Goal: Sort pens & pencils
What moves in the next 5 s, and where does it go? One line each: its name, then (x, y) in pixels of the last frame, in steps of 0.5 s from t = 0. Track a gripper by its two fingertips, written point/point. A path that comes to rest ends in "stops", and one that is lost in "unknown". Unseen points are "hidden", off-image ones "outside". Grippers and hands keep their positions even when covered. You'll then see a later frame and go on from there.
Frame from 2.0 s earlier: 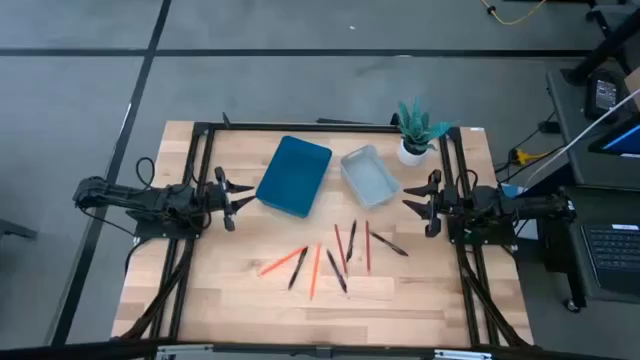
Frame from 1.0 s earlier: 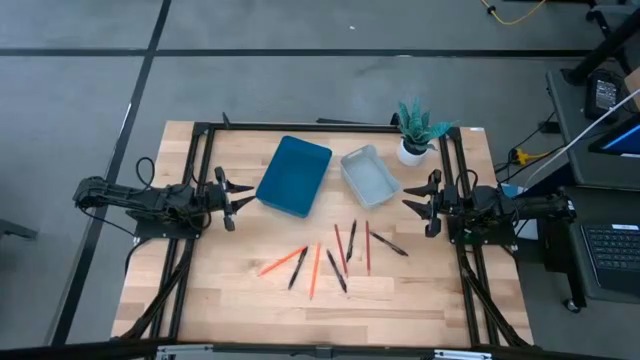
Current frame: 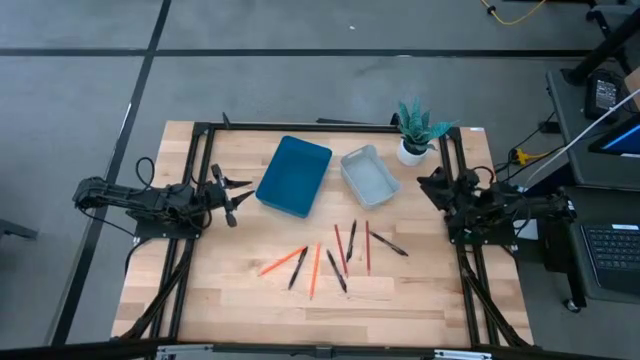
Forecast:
robot's left gripper: (254, 184)/(256, 191) (251, 191)/(249, 197) (233, 191)/(228, 195) (241, 197)/(238, 204) (233, 207)/(237, 212) (232, 221)/(238, 224) (248, 249)/(254, 254) (271, 265)/(275, 271) (281, 266)/(284, 272) (278, 262)/(282, 268) (281, 258)/(285, 264)
robot's right gripper: (421, 185)/(418, 178) (438, 181)/(432, 174) (441, 179)/(434, 169) (367, 206)/(363, 192) (357, 202)/(364, 193) (368, 225)/(377, 221) (366, 210)/(371, 205) (352, 175)/(356, 168) stops

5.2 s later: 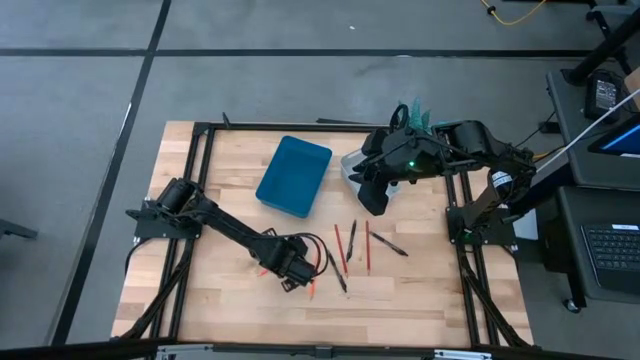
orange pencil: (283, 261) (283, 261) (284, 262) (284, 263) (284, 264) (287, 264) (288, 252) (284, 241) stops
robot's left gripper: (282, 257)/(285, 263) (278, 259)/(281, 265) (280, 262)/(283, 268) (280, 263)/(283, 268) (282, 267)/(283, 268) (284, 265)/(284, 266) (285, 246)/(286, 248) (282, 227)/(283, 229) (279, 240)/(280, 243) stops

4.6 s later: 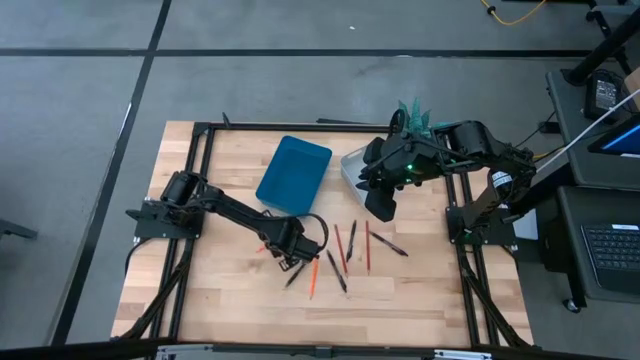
robot's left gripper: (274, 239)/(276, 243) (276, 241)/(278, 245) (277, 240)/(279, 244) (278, 242)/(280, 244) (279, 242)/(280, 244) (282, 240)/(283, 241) (284, 222)/(284, 223) (280, 236)/(282, 240) (269, 236)/(271, 240) stops

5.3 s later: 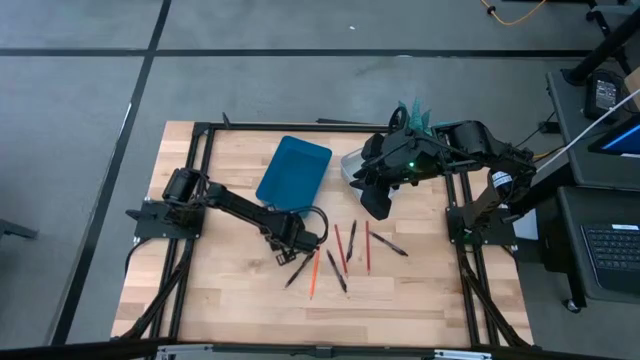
orange pencil: (284, 233) (284, 231) (283, 230) (283, 230) (284, 230) (284, 229) (286, 215) (288, 201) (290, 178) (293, 170) (291, 175)
robot's left gripper: (274, 233)/(275, 237) (276, 231)/(277, 235) (276, 234)/(277, 238) (277, 237)/(277, 238) (277, 237)/(277, 238) (277, 240)/(277, 240) (278, 237)/(278, 237) (282, 214)/(283, 214) (288, 176)/(288, 177) (291, 167)/(292, 168) (286, 179)/(286, 179)

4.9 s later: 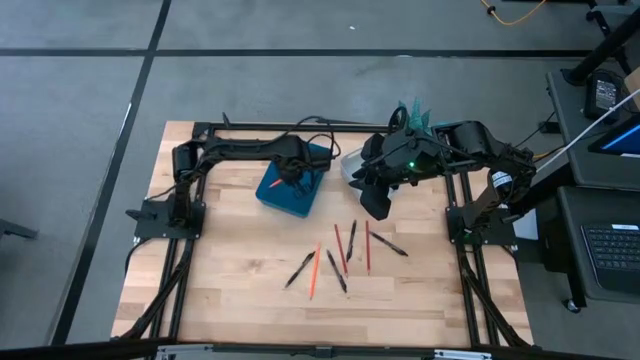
robot's left gripper: (288, 177)/(288, 177) (289, 180)/(290, 181) (290, 181)/(293, 185) (280, 184)/(283, 189) (261, 223)/(264, 229) (290, 258)/(294, 262) (313, 273)/(317, 276) stops
robot's right gripper: (350, 185)/(352, 177) (350, 185)/(352, 177) (350, 185)/(352, 177) (351, 169)/(355, 161) (361, 166)/(365, 159) (366, 144)/(370, 138) stops

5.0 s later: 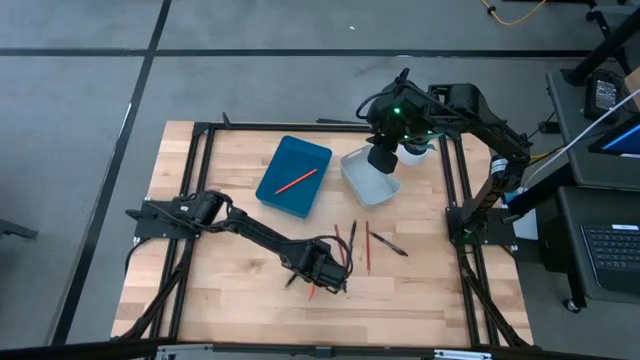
orange pencil: (315, 272) (316, 272) (318, 271) (317, 268) (315, 263) (307, 233) (298, 197) (288, 178) (292, 170) stops
robot's left gripper: (314, 275)/(318, 277) (314, 275)/(316, 276) (316, 276)/(316, 276) (316, 272)/(317, 273) (312, 269)/(312, 270) (303, 235)/(304, 236) (304, 195)/(304, 195) (277, 178)/(278, 179) (287, 168)/(288, 168) (292, 173)/(293, 174) (292, 175)/(292, 176)

